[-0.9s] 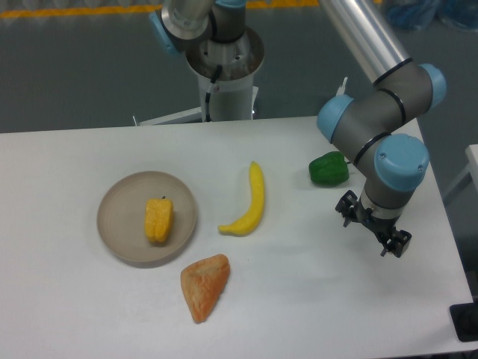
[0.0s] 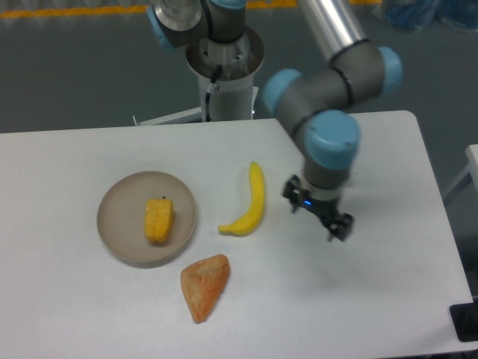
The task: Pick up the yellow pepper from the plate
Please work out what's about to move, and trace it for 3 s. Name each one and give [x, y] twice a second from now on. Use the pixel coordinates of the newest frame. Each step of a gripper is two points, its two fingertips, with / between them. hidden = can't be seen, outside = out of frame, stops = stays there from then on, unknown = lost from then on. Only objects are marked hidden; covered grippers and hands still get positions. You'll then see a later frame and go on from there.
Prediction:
yellow bell pepper: [158, 220] [158, 220] [158, 220] [158, 220] [162, 221] [170, 224] [176, 227]
gripper: [326, 234]/[292, 209] [237, 216]/[204, 195] [190, 209]/[153, 198] [178, 220]/[141, 212] [172, 222]/[140, 214] [160, 220]/[151, 217] [209, 229]/[207, 229]

